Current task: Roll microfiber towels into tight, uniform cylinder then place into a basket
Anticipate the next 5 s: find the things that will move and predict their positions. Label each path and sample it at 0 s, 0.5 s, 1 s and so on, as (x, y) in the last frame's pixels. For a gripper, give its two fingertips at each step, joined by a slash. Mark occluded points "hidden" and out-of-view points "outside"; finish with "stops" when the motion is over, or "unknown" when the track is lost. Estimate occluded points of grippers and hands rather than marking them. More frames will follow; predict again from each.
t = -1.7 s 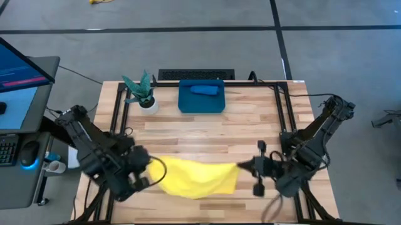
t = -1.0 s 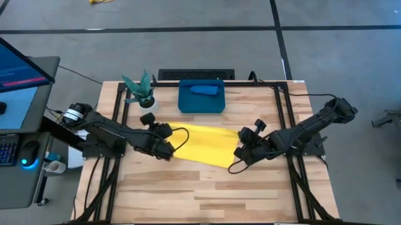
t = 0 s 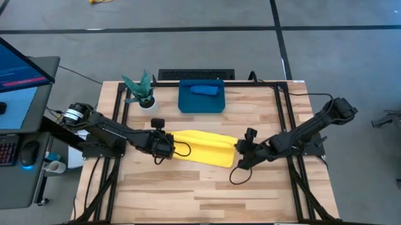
robot's left gripper: (165, 134)/(165, 134) (163, 139)/(163, 139) (162, 142)/(162, 142) (161, 146)/(161, 149) (156, 150)/(156, 156) (162, 155)/(162, 161) (161, 154)/(162, 159) (163, 153)/(163, 158) (163, 151)/(164, 156) (161, 153)/(163, 158) (160, 159)/(162, 163)
robot's right gripper: (234, 146)/(234, 146) (233, 152)/(233, 152) (230, 157)/(230, 157) (227, 163)/(228, 156) (227, 164)/(228, 155) (224, 150)/(225, 145) (221, 141)/(222, 139) (221, 141)/(222, 139) (221, 141)/(222, 139) (224, 149)/(225, 147) (226, 148)/(227, 147)

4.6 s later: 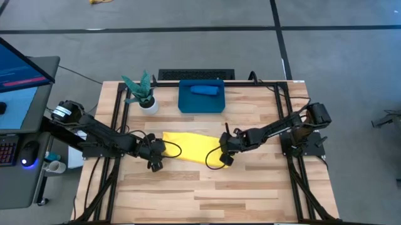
robot's left gripper: (161, 153)/(163, 158) (160, 162)/(162, 166) (160, 166)/(162, 171) (160, 158)/(162, 163) (166, 148)/(168, 153) (166, 145)/(168, 150) (163, 144)/(166, 149) (169, 144)/(171, 149) (171, 149)/(173, 153) (172, 158)/(174, 162) (172, 163)/(173, 168)
robot's right gripper: (224, 149)/(225, 147) (226, 148)/(227, 147) (227, 149)/(228, 147) (222, 151)/(223, 149) (223, 151)/(224, 149) (223, 150)/(224, 149) (224, 150)/(225, 149) (218, 160)/(219, 158) (222, 163)/(223, 161) (225, 151)/(226, 150) (225, 147)/(226, 145)

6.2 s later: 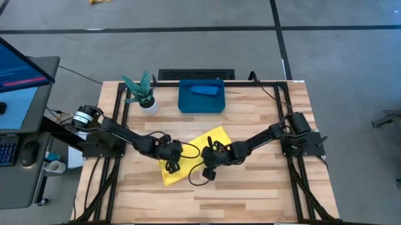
yellow microfiber towel: (193, 156) (200, 162) (204, 163) (205, 162) (205, 162) (204, 161) (203, 160) stops
robot's left gripper: (178, 154)/(179, 159) (176, 169)/(177, 174) (183, 164)/(184, 169) (183, 163)/(183, 168) (182, 163)/(183, 168) (182, 163)/(183, 168) (183, 159)/(183, 165) (192, 151)/(191, 157) (198, 146)/(197, 151) stops
robot's right gripper: (203, 163)/(204, 161) (213, 165)/(214, 163) (217, 160)/(218, 158) (226, 143)/(227, 141) (228, 142)/(229, 140) (228, 142)/(229, 140) (219, 136)/(220, 134) (221, 138)/(222, 136) (226, 140)/(226, 138) stops

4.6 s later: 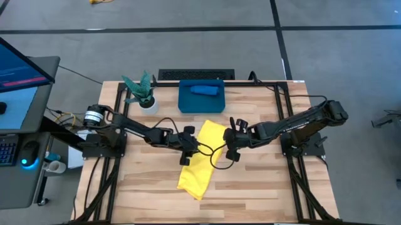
robot's left gripper: (201, 146)/(200, 151) (196, 144)/(196, 149) (188, 149)/(190, 153) (190, 153)/(192, 158) (192, 158)/(193, 163) (193, 152)/(194, 157) (191, 139)/(194, 144) (195, 147)/(196, 152) (193, 161)/(193, 167) (191, 153)/(192, 159) (191, 154)/(192, 159)
robot's right gripper: (227, 141)/(227, 139) (227, 141)/(228, 139) (228, 141)/(228, 139) (228, 143)/(229, 141) (220, 168)/(220, 166) (215, 169)/(215, 167) (215, 169)/(215, 167) (217, 179)/(216, 177) (217, 190)/(216, 188) stops

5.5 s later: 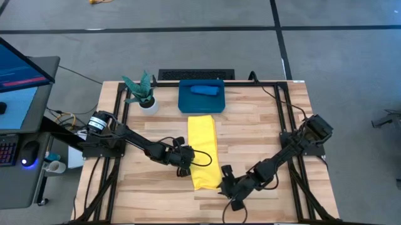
robot's left gripper: (191, 154)/(192, 159) (191, 154)/(192, 159) (191, 154)/(192, 159) (191, 153)/(192, 159) (191, 153)/(192, 158) (193, 154)/(194, 160) (191, 176)/(190, 182) (193, 180)/(191, 186) (197, 182)/(195, 188) (197, 182)/(195, 188) (197, 187)/(197, 187)
robot's right gripper: (218, 193)/(216, 188) (217, 188)/(215, 181) (217, 188)/(216, 182) (217, 189)/(217, 188) (218, 191)/(217, 188) (221, 191)/(220, 182) (225, 187)/(224, 180) (221, 191)/(219, 184) (220, 194)/(218, 188) (220, 192)/(218, 187) (220, 189)/(219, 188)

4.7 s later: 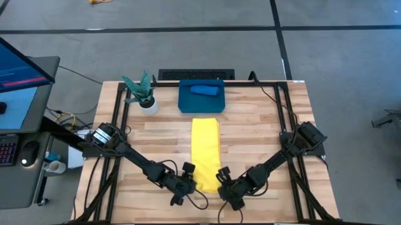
yellow microfiber towel: (206, 156) (203, 157) (202, 161) (207, 168) (205, 162) (205, 160) stops
robot's left gripper: (197, 184)/(195, 188) (198, 189)/(198, 189) (201, 193)/(201, 193) (198, 196)/(198, 196) (189, 174)/(189, 174) (189, 150)/(189, 150) (192, 151)/(192, 151) (192, 149)/(193, 153) (192, 154)/(192, 159) (190, 157)/(191, 163) (199, 151)/(200, 155)
robot's right gripper: (220, 189)/(220, 189) (221, 189)/(221, 189) (221, 191)/(221, 191) (223, 198)/(223, 198) (220, 183)/(220, 182) (217, 160)/(217, 160) (218, 153)/(218, 153) (217, 153)/(217, 152) (218, 156)/(218, 151) (222, 149)/(222, 143) (223, 151)/(224, 146)

